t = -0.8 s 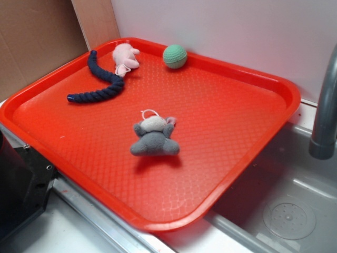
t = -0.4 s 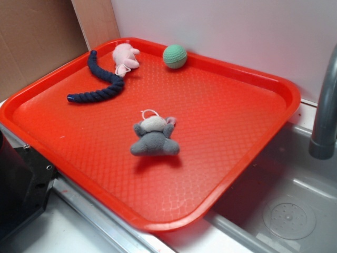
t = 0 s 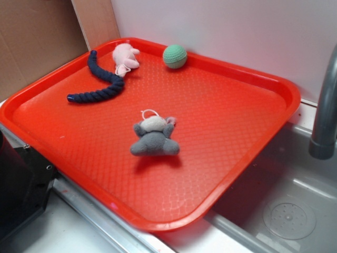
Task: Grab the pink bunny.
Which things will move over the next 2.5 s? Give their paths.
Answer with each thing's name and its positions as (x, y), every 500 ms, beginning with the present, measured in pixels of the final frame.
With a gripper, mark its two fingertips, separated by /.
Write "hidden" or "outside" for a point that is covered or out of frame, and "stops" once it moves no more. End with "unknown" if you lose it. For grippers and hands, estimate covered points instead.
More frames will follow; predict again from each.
pink plush bunny: (125, 58) (125, 58) (125, 58) (124, 58) (121, 54) (114, 41)
robot's right gripper: outside (54, 19)/(96, 16) (87, 39)/(125, 33) (102, 61)/(134, 56) (112, 62)/(132, 59) (113, 47)/(131, 49)

